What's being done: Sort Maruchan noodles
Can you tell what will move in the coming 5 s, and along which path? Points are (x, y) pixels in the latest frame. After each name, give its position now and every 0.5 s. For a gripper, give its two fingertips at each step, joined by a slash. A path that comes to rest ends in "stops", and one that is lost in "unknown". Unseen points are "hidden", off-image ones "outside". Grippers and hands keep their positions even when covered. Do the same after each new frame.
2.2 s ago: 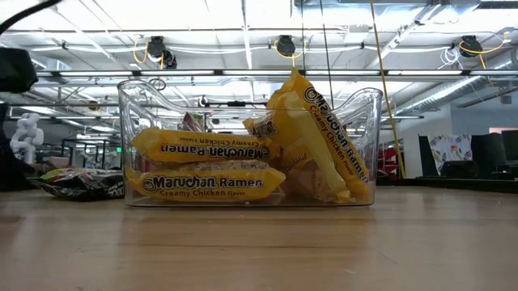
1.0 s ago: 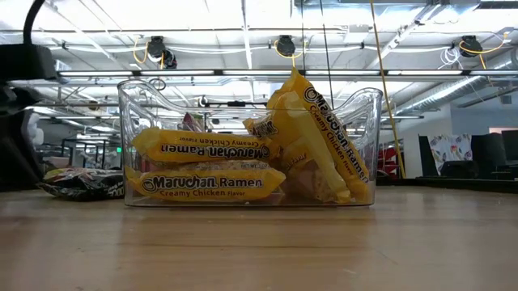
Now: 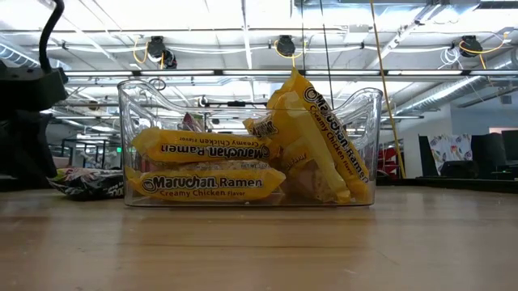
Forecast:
black and white noodle packet: (99, 184) (103, 184) (108, 184) (109, 184) (110, 184) (111, 184) (106, 184) (99, 170) (89, 154) (85, 146) (97, 127)
robot's left gripper: (50, 180)/(41, 187) (54, 181)/(43, 189) (63, 182)/(53, 190) (73, 193)/(64, 201) (78, 191)/(71, 199) (82, 202)/(82, 202) (65, 196)/(65, 196) (49, 160)/(49, 160) (56, 123)/(56, 123) (67, 110)/(67, 110) (84, 89)/(84, 89)

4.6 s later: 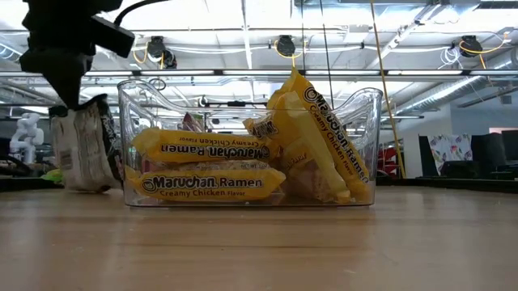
black and white noodle packet: (85, 145) (100, 123) (113, 119) (137, 94) (155, 73) (189, 70) (215, 76) (242, 81) (258, 94) (261, 118) (263, 142)
robot's left gripper: (69, 108)/(69, 108) (88, 87)/(88, 87) (102, 86)/(102, 86) (124, 66)/(124, 66) (147, 48)/(147, 48) (182, 47)/(182, 47) (213, 53)/(213, 53) (236, 62)/(236, 62) (254, 70)/(254, 70) (264, 93)/(264, 93) (268, 110)/(268, 110)

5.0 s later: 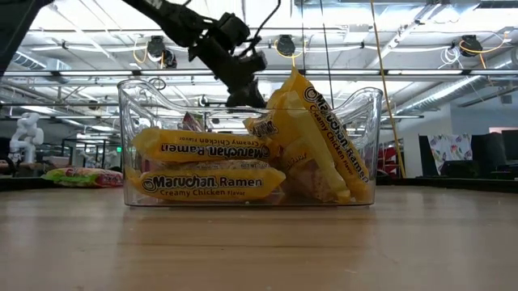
robot's left gripper: (268, 110)/(268, 110) (273, 126)/(273, 126) (269, 127)/(269, 127) (261, 135)/(261, 135) (257, 126)/(256, 129) (229, 70)/(230, 72) (170, 22)/(171, 20) outside outside (64, 21)/(61, 16) (50, 63)/(47, 59)
robot's right gripper: outside outside outside outside outside outside outside outside outside (178, 5)/(180, 11) (179, 15)/(181, 21)

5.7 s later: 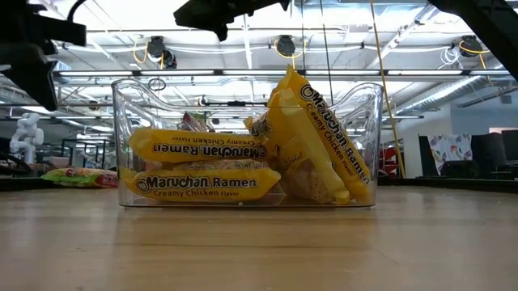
robot's left gripper: (52, 111)/(50, 112) (73, 115)/(74, 117) (83, 120)/(84, 121) (68, 147)/(69, 149) (90, 162)/(92, 164) (89, 169)/(92, 170) (89, 167)/(93, 169) (86, 172)/(90, 173) (91, 167)/(92, 169) (88, 168)/(88, 171) (84, 175)/(85, 178)
robot's right gripper: (180, 16)/(181, 22) outside outside outside outside outside outside outside outside outside outside

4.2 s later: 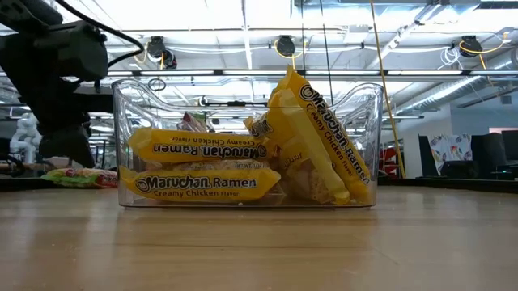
robot's left gripper: (91, 167)/(91, 170) (81, 172)/(82, 175) (84, 173)/(85, 176) (84, 183)/(86, 186) (86, 186)/(88, 189) (89, 183)/(92, 187) (86, 188)/(87, 189) (93, 193)/(93, 193) (119, 173)/(119, 173) (112, 166)/(112, 166) (109, 177)/(109, 177)

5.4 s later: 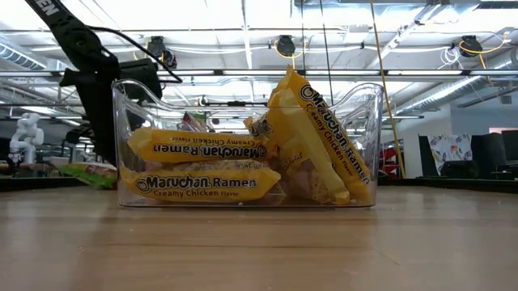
green and red noodle packet: (96, 175) (91, 177) (80, 179) stops
robot's left gripper: (117, 183)/(117, 183) (123, 182)/(123, 182) (134, 114)/(134, 114) (120, 49)/(120, 49) (90, 45)/(90, 44) (47, 45)/(47, 45) (47, 38)/(47, 37) (42, 62)/(34, 56) (73, 91)/(72, 93) (54, 91)/(61, 90) (52, 132)/(62, 130)

